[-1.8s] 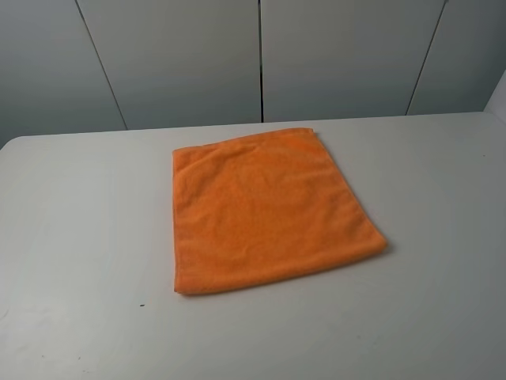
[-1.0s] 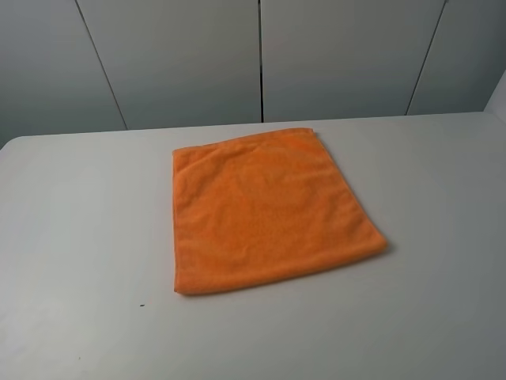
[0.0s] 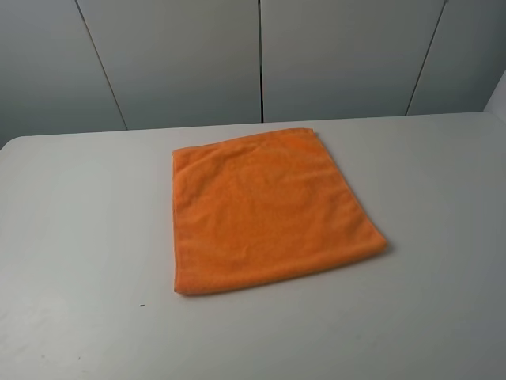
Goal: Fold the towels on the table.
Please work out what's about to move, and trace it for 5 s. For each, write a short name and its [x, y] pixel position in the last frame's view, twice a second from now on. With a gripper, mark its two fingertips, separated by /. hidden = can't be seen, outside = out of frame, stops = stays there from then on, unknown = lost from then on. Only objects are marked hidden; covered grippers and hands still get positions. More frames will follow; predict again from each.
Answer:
left gripper: outside outside [108, 194]/[74, 155] [134, 226]/[117, 173] [157, 261]/[152, 204] [167, 276]/[162, 219] [176, 286]/[171, 229] [188, 295]/[182, 239] [198, 302]/[192, 246] [201, 298]/[195, 243] [203, 300]/[197, 245]
right gripper: outside outside [432, 149]/[401, 206] [391, 162]/[384, 223] [355, 188]/[371, 251] [348, 205]/[369, 265] [348, 211]/[370, 269] [350, 212]/[373, 270] [351, 213]/[375, 270] [351, 213]/[375, 270] [352, 218]/[374, 275]

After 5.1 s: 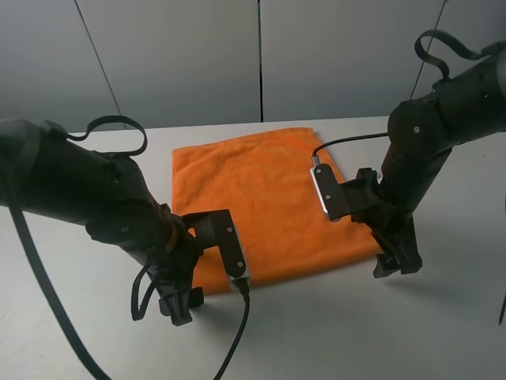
orange towel: [266, 208] [266, 208] [266, 208] [266, 209] [266, 210] [265, 208] [260, 196] [255, 183] [251, 174] [251, 172] [251, 169]
left gripper: [203, 300]/[197, 245] [205, 302]/[199, 248] [207, 304]/[201, 250] [205, 293]/[201, 261] [202, 281]/[201, 273] [194, 275]/[194, 268] [178, 244]/[178, 237] [162, 210]/[162, 203] [163, 179]/[163, 172] [170, 163]/[169, 156] [176, 146]/[176, 140]
right gripper: [352, 219]/[374, 275] [350, 223]/[371, 278] [349, 226]/[368, 281] [351, 234]/[362, 267] [353, 241]/[356, 251] [353, 240]/[354, 249] [343, 213]/[343, 222] [333, 183]/[331, 192] [322, 165]/[321, 174] [320, 156]/[319, 164] [318, 147]/[317, 154]

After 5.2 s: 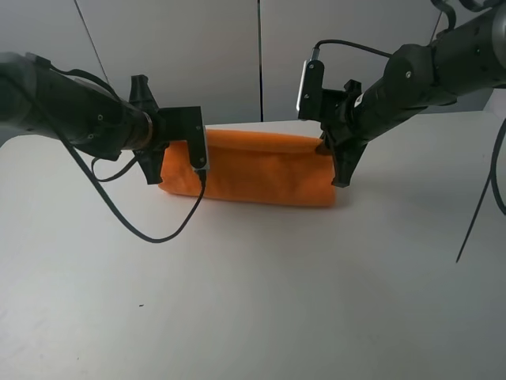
left gripper: [179, 141]/[178, 135] [188, 140]/[187, 134] [192, 148]/[191, 142] [191, 151]/[190, 139] [189, 152]/[188, 136] [185, 157]/[187, 139] [171, 169]/[178, 157] [178, 173]/[185, 158] [181, 181]/[184, 165] [182, 203]/[150, 192] [184, 212]/[146, 201]
right gripper: [318, 144]/[316, 151] [322, 146]/[320, 153] [323, 156]/[321, 163] [323, 152]/[320, 168] [318, 141]/[321, 161] [306, 134]/[321, 145] [290, 146]/[311, 145] [290, 156]/[313, 151] [298, 164]/[347, 153] [306, 162]/[356, 154] [307, 169]/[356, 160]

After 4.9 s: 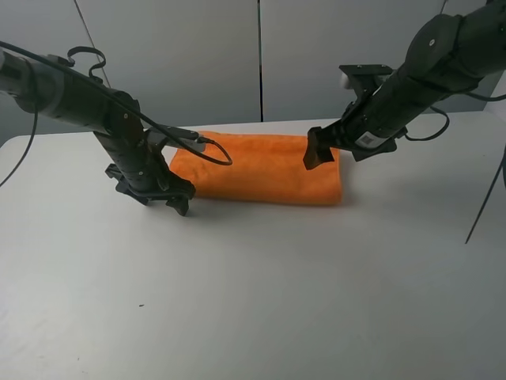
orange towel: [255, 169] [255, 169] [255, 169] [255, 169] [255, 169] [253, 169] [247, 170] [240, 171] [239, 176] [246, 181] [239, 173]
left gripper: [184, 215]/[146, 205] [182, 199]/[147, 188] [185, 169]/[155, 161] [188, 170]/[160, 163] [189, 176]/[161, 169] [189, 176]/[161, 169] [187, 179]/[164, 172] [184, 184]/[169, 178] [183, 190]/[172, 185] [194, 199]/[184, 194] [195, 199]/[185, 195]
right gripper: [307, 169]/[356, 161] [308, 170]/[357, 162] [312, 173]/[360, 170] [312, 172]/[359, 174] [307, 172]/[354, 179] [290, 166]/[338, 182] [284, 166]/[320, 179] [293, 176]/[304, 175] [291, 182]/[303, 179] [294, 180]/[304, 176] [277, 147]/[286, 146]

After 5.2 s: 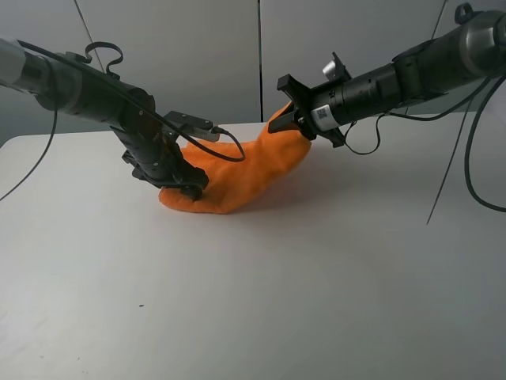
orange towel: [236, 169] [227, 171] [221, 174] [220, 175] [217, 176] [217, 176] [217, 176] [216, 176] [214, 177] [209, 177] [204, 177]
left gripper: [195, 199]/[185, 195] [195, 199]/[185, 195] [195, 199]/[185, 195] [191, 193]/[178, 187] [172, 172]/[151, 162] [132, 157]/[92, 152] [132, 169]/[93, 167] [143, 182]/[105, 182] [151, 183]/[115, 184] [156, 180]/[125, 184] [155, 179]/[126, 184]
right gripper: [268, 131]/[277, 132] [245, 138]/[254, 140] [233, 150]/[242, 151] [232, 154]/[241, 155] [232, 156]/[241, 156] [231, 157]/[240, 157] [231, 157]/[240, 157] [231, 158]/[240, 158] [228, 157]/[237, 158] [218, 156]/[228, 157] [208, 154]/[218, 156]

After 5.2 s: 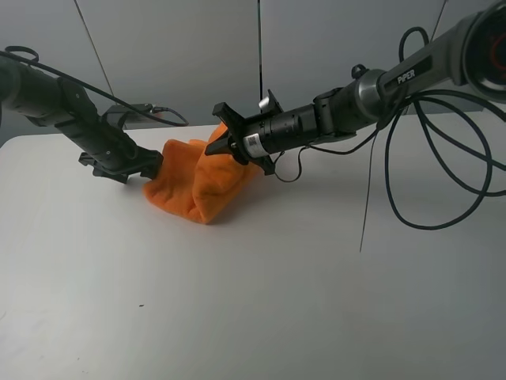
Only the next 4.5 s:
orange towel: [202, 177] [202, 177] [201, 178] [199, 180] [196, 177] [177, 177] [173, 177] stops
left gripper: [155, 179]/[126, 184] [155, 179]/[128, 182] [155, 179]/[128, 181] [141, 169]/[107, 172] [102, 123]/[60, 129] [80, 88]/[33, 95] [74, 82]/[25, 89] [70, 89]/[22, 95] [46, 94]/[9, 100] [28, 98]/[0, 104]
right gripper: [205, 154]/[214, 155] [201, 152]/[210, 155] [199, 153]/[208, 157] [185, 145]/[216, 167] [169, 121]/[214, 154] [141, 115]/[186, 149] [130, 127]/[180, 151] [160, 142]/[213, 146] [265, 105]/[318, 116] [361, 74]/[421, 86]

